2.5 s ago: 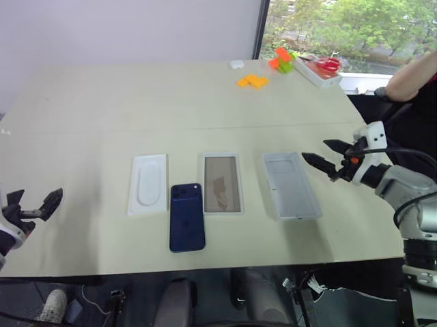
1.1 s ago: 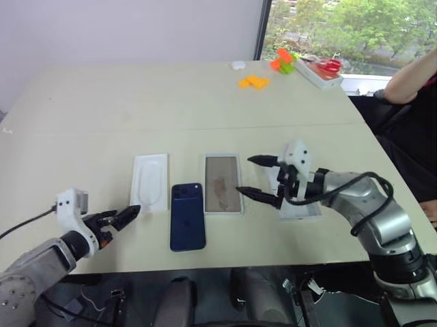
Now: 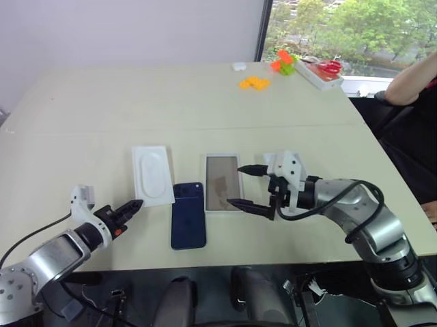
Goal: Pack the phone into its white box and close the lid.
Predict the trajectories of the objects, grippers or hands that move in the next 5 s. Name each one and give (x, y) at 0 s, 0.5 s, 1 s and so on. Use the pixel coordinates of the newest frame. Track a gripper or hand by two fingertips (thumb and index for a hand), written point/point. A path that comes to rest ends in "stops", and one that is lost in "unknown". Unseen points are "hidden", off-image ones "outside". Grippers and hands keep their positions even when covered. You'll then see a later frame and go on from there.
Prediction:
white molded insert tray: (153, 176) (190, 170) (211, 169) (216, 176) (221, 178) (222, 181) (223, 182) (223, 181) (223, 181) (223, 179) (219, 178)
left gripper: (143, 200)/(141, 203) (175, 195)/(173, 198) (196, 192)/(194, 195) (203, 196)/(200, 200) (208, 197)/(205, 200) (213, 195)/(204, 200) (201, 201)/(190, 202) (191, 220)/(177, 206) (181, 238)/(165, 209) (186, 236)/(167, 208) (189, 231)/(167, 206)
right gripper: (227, 200)/(237, 170) (232, 197)/(242, 167) (238, 193)/(249, 163) (239, 194)/(250, 163) (239, 194)/(249, 163) (238, 193)/(249, 162) (233, 188)/(242, 162) (222, 179)/(228, 165) (212, 170)/(213, 168) (222, 175)/(223, 172) (234, 185)/(234, 182)
human hand on the right: (421, 206)/(430, 220) (420, 204)/(429, 219) (419, 204)/(429, 218) (420, 204)/(429, 218) (420, 204)/(429, 218) (419, 203)/(429, 218) (419, 203)/(429, 217) (420, 201)/(428, 215) (421, 200)/(428, 213) (421, 200)/(429, 213) (417, 200)/(424, 213)

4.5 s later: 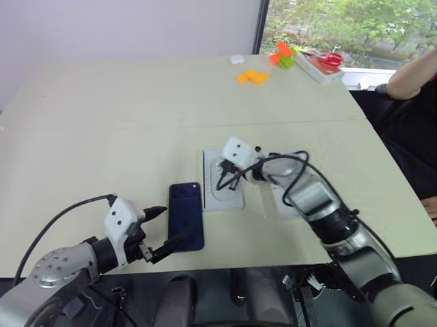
white molded insert tray: (223, 179) (219, 178) (219, 178) (219, 178) (219, 179) (217, 180) (214, 180) stops
white box base with brown interior: (222, 181) (219, 179) (219, 179) (219, 179) (219, 179) (217, 180) (214, 181) stops
white box lid with phone picture: (291, 185) (287, 183) stops
left gripper: (186, 236)/(167, 208) (189, 231)/(167, 206) (189, 233)/(167, 207) (189, 234)/(167, 208) (189, 234)/(168, 208) (189, 235)/(168, 208) (188, 234)/(168, 207) (178, 226)/(158, 204) (167, 220)/(145, 202) (165, 226)/(145, 218) (173, 224)/(160, 225)
right gripper: (222, 175)/(223, 172) (234, 185)/(234, 182) (228, 189)/(228, 187) (234, 187)/(235, 185) (219, 197)/(220, 195) (207, 180)/(208, 177) (199, 170)/(200, 167) (214, 186)/(215, 184) (213, 186)/(214, 183) (215, 206)/(216, 204) (210, 221)/(210, 219)
human hand on the right: (421, 200)/(429, 213) (417, 200)/(424, 213) (417, 200)/(424, 213) (417, 200)/(424, 213) (417, 199)/(425, 213) (413, 197)/(421, 210) (413, 197)/(420, 210) (411, 195)/(419, 209) (411, 195)/(419, 209) (411, 196)/(419, 210) (414, 198)/(422, 212)

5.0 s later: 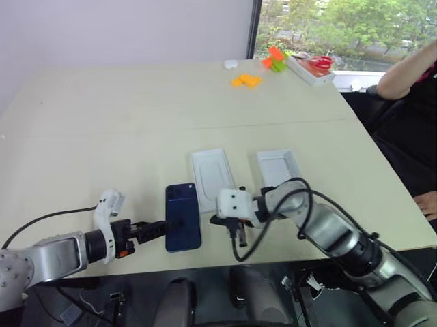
white molded insert tray: (213, 179) (214, 177) (214, 175) (212, 174) (211, 174) (210, 173) (210, 172) (214, 171) (218, 171) stops
dark blue phone: (183, 217) (182, 217) (180, 217) (175, 217) (173, 217) (171, 216) (166, 214) (186, 162) (214, 167) (215, 168) (217, 169)
white box base with brown interior: (213, 181) (214, 179) (214, 176) (212, 175) (211, 175) (210, 175) (210, 173) (214, 172) (218, 172) stops
left gripper: (173, 224)/(160, 225) (176, 220)/(165, 224) (178, 217)/(169, 222) (186, 217)/(173, 224) (185, 217)/(174, 223) (172, 220)/(169, 224) (164, 221)/(161, 225) (185, 169)/(182, 173) (210, 170)/(207, 173) (211, 171)/(208, 174) (214, 171)/(211, 175)
right gripper: (210, 221)/(210, 219) (198, 217)/(199, 215) (196, 214)/(196, 211) (191, 212)/(192, 209) (190, 212)/(190, 209) (189, 211)/(190, 208) (195, 208)/(195, 205) (221, 206)/(222, 204) (232, 198)/(234, 196) (235, 197)/(236, 195) (236, 195)/(238, 193)
human hand on the right: (414, 198)/(422, 212) (415, 199)/(423, 213) (415, 200)/(423, 214) (413, 199)/(422, 212) (411, 197)/(420, 211) (411, 197)/(420, 211) (413, 196)/(421, 211) (419, 201)/(427, 215) (422, 203)/(430, 217) stops

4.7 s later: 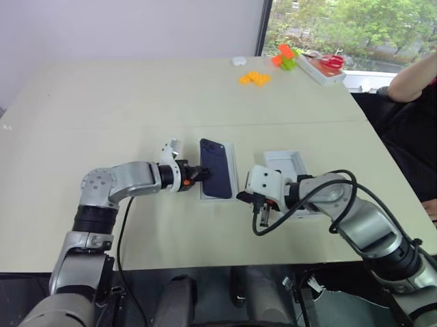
left gripper: (212, 172)/(210, 175) (215, 171)/(212, 175) (218, 166)/(210, 174) (206, 162)/(194, 170) (178, 164)/(171, 165) (177, 166)/(173, 165) (196, 168)/(193, 167) (199, 173)/(197, 171) (194, 174)/(185, 172) (187, 175)/(175, 173) (196, 180)/(193, 178)
right gripper: (236, 197)/(237, 195) (237, 194)/(238, 192) (238, 193)/(239, 191) (239, 193)/(240, 191) (238, 188)/(240, 186) (237, 180)/(238, 178) (236, 178)/(238, 176) (237, 179)/(239, 177) (240, 177)/(242, 175) (243, 174)/(244, 172) (239, 178)/(240, 175)

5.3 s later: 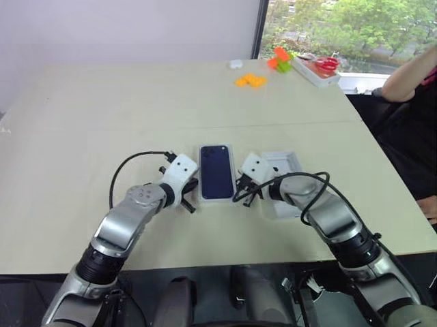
white molded insert tray: (217, 172) (227, 184) (231, 189) (232, 189) (227, 194) (229, 194) stops
dark blue phone: (216, 172) (227, 184) (231, 189) (232, 189) (227, 194) (229, 194) stops
white box base with brown interior: (217, 174) (227, 185) (231, 191) (232, 191) (227, 196) (229, 196) stops
white box lid with phone picture: (289, 185) (289, 185) (289, 185) (289, 185) (288, 185) (290, 185) (290, 184) (290, 184) (272, 179) (204, 173) (191, 185)
left gripper: (199, 181)/(197, 179) (209, 196)/(207, 193) (214, 201)/(212, 199) (214, 200)/(212, 198) (207, 196)/(205, 194) (193, 201)/(191, 199) (195, 207)/(193, 205) (197, 212)/(195, 210) (192, 209)/(190, 207) (168, 186)/(166, 184) (164, 178)/(162, 176)
right gripper: (236, 183)/(237, 181) (248, 196)/(249, 192) (253, 199)/(255, 196) (253, 200)/(254, 198) (246, 208)/(253, 191) (256, 184)/(269, 164) (258, 184)/(268, 169) (260, 184)/(267, 173) (251, 182)/(255, 178) (192, 164)/(200, 166) (183, 164)/(191, 167)
human hand on the right: (417, 201)/(426, 216) (419, 204)/(428, 219) (419, 204)/(428, 219) (419, 206)/(428, 219) (423, 211)/(431, 224) (429, 213)/(434, 227) (424, 207)/(431, 222) (418, 201)/(427, 217) (414, 197)/(425, 215) stops

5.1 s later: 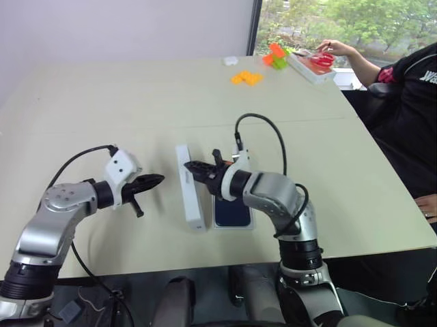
white box lid with phone picture: (191, 189) (204, 189) (216, 194) (223, 194) (226, 193) (232, 190) (234, 190) (236, 190) stops
left gripper: (165, 178)/(163, 176) (198, 173)/(196, 171) (209, 166)/(207, 164) (182, 196)/(180, 193) (204, 197)/(202, 195) (211, 192)/(209, 190) (213, 189)/(211, 187) (215, 191)/(212, 189) (215, 191)/(213, 189) (220, 184)/(218, 182) (225, 175)/(223, 173)
right gripper: (184, 164)/(191, 168) (223, 151)/(227, 155) (245, 163)/(264, 155) (251, 173)/(253, 171) (250, 183)/(252, 181) (253, 185)/(255, 183) (255, 186)/(257, 183) (256, 186)/(258, 183) (257, 191)/(259, 188) (253, 198)/(255, 195) (248, 207)/(250, 204)
human hand on the right: (415, 200)/(425, 215) (411, 192)/(423, 211) (421, 191)/(432, 210) (421, 203)/(431, 218) (420, 204)/(429, 219) (420, 204)/(429, 219) (419, 204)/(429, 218) (417, 201)/(428, 215) (412, 191)/(423, 204) (412, 191)/(422, 206) (413, 193)/(424, 209)

